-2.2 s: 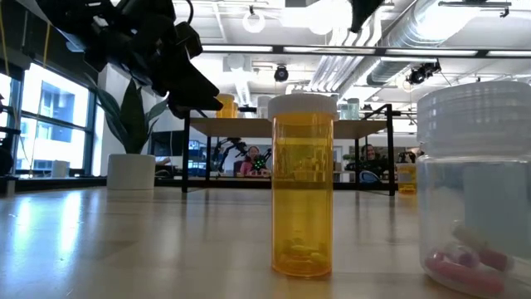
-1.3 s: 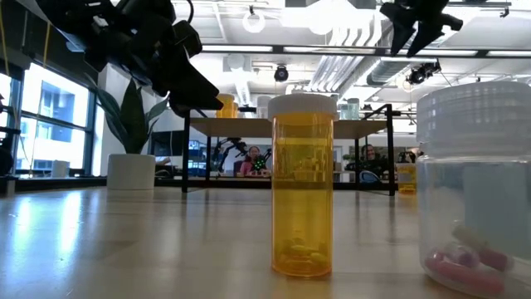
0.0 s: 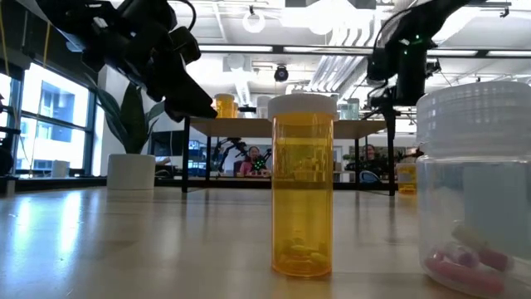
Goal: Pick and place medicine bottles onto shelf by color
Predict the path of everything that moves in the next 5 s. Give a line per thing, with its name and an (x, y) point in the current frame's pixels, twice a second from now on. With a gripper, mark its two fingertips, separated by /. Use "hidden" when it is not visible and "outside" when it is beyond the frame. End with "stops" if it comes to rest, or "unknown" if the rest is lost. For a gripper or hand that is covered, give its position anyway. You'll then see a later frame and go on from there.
robot's right gripper: (392, 140)/(419, 141) (389, 149)/(417, 152) (384, 152)/(411, 157) (392, 146)/(420, 151) (390, 146)/(417, 151) (381, 153)/(408, 159) (393, 158)/(421, 161) (391, 158)/(419, 161) (391, 161)/(420, 164) (390, 168)/(419, 171) (392, 168)/(421, 172)

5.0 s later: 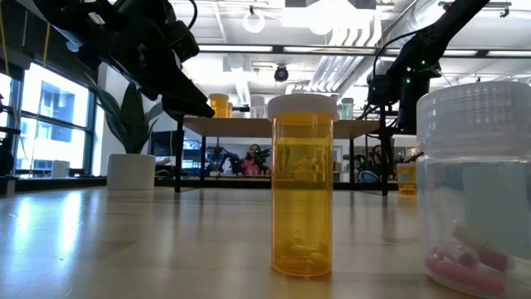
small amber pill bottle with label: (407, 179) (407, 179) (407, 178) (411, 159) (410, 124) (403, 83) (374, 45) (338, 73) (337, 127) (345, 161) (349, 177)
robot's right gripper: (392, 168)/(421, 172) (394, 169)/(418, 171) (396, 169)/(417, 171) (402, 153)/(423, 156) (402, 115)/(421, 122) (399, 72)/(415, 82) (375, 27)/(387, 43) (331, 56)/(345, 73) (331, 110)/(347, 122) (338, 144)/(354, 152) (341, 158)/(357, 163)

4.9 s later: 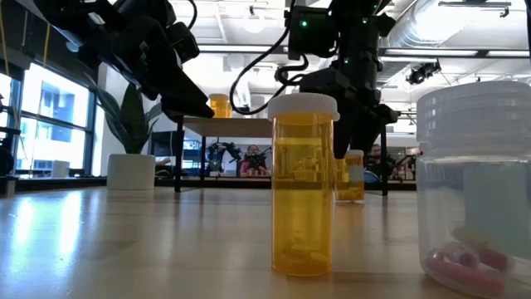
robot's left gripper: (212, 115)/(206, 103) (212, 115)/(206, 103) (212, 114)/(206, 103) (211, 126)/(211, 117) (229, 100)/(232, 86) (263, 43)/(264, 28) (297, 79)/(300, 71) (334, 126)/(341, 123) (346, 138)/(355, 137) (346, 137)/(355, 135) (343, 150)/(352, 151)
robot's right gripper: (341, 158)/(357, 163) (339, 158)/(358, 164) (337, 112)/(352, 122) (350, 52)/(358, 60) (385, 44)/(393, 45) (402, 51)/(414, 59) (379, 24)/(383, 41) (384, 42)/(385, 58) stops

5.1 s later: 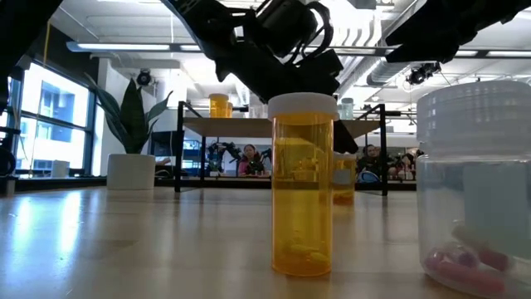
small amber pill bottle with label: (341, 179) (343, 184) (351, 188) (344, 188) (345, 188) (344, 188) (343, 188) (346, 188) (347, 177) (337, 126) (331, 95)
robot's left gripper: (343, 150)/(352, 151) (339, 158)/(350, 160) (329, 160)/(338, 163) (293, 106)/(295, 102) (246, 105)/(248, 95) (235, 87)/(234, 73) (230, 85)/(223, 72) (227, 88)/(221, 76) (227, 89)/(221, 76) (237, 72)/(233, 53) (237, 66)/(226, 39)
robot's right gripper: (386, 44)/(386, 60) (386, 44)/(386, 60) (386, 43)/(387, 62) (375, 28)/(378, 55) (353, 17)/(364, 43) (346, 93)/(372, 108) (327, 157)/(358, 166) (333, 186)/(364, 190) (339, 194)/(355, 195) (327, 146)/(339, 149) (327, 77)/(335, 87)

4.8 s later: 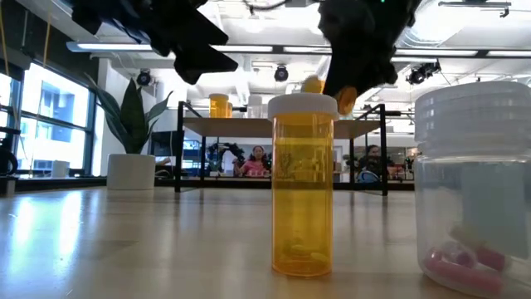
small amber pill bottle with label: (331, 95) hidden hidden hidden hidden hidden hidden hidden hidden (252, 0) hidden
robot's left gripper: (236, 67)/(227, 44) (252, 39)/(243, 12) (258, 16)/outside outside outside outside outside outside outside outside outside
robot's right gripper: (326, 103)/(335, 110) (319, 36)/(324, 50) outside outside outside outside outside outside outside outside outside

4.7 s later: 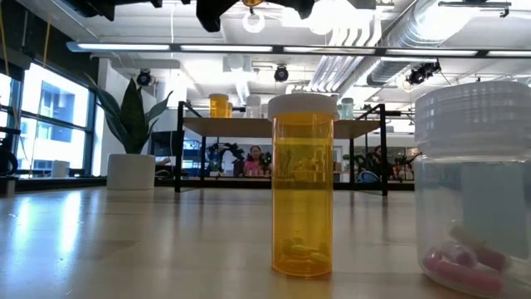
small amber pill bottle with label: (252, 0) hidden hidden hidden (256, 0) hidden hidden hidden (247, 10) (218, 64) (211, 86)
robot's left gripper: outside outside outside outside outside outside outside outside (254, 13)/outside (219, 66)/(232, 60) (206, 93)/(223, 91)

